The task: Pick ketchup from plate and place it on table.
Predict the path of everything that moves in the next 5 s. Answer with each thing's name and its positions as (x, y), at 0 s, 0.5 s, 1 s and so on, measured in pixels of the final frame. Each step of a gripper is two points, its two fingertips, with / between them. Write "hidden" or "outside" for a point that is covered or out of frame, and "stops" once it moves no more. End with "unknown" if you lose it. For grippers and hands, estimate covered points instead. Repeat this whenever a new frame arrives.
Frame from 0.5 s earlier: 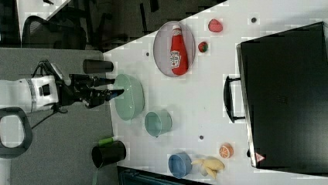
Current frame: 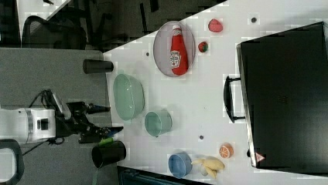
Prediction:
red ketchup bottle: (178, 52) (178, 52) (178, 52) (178, 52) (178, 52) (178, 52) (177, 51) (173, 49) (160, 47) (148, 44) (147, 61)
black robot gripper: (123, 128)/(110, 109) (139, 114)/(129, 102) (155, 101)/(147, 95) (166, 85)/(159, 83) (174, 68)/(167, 66) (180, 55)/(174, 53) (183, 55)/(178, 53) (182, 54)/(177, 52) (169, 53)/(165, 51) (157, 51)/(152, 49) (156, 68)/(152, 66)

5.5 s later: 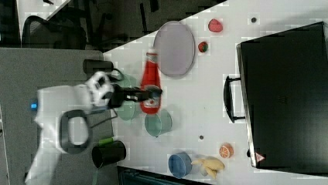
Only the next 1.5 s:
red ketchup bottle: (151, 85) (170, 95) (189, 104) (199, 109)
black robot gripper: (160, 94)/(156, 91) (177, 102)/(172, 99) (194, 110)/(189, 107) (203, 114)/(198, 111)

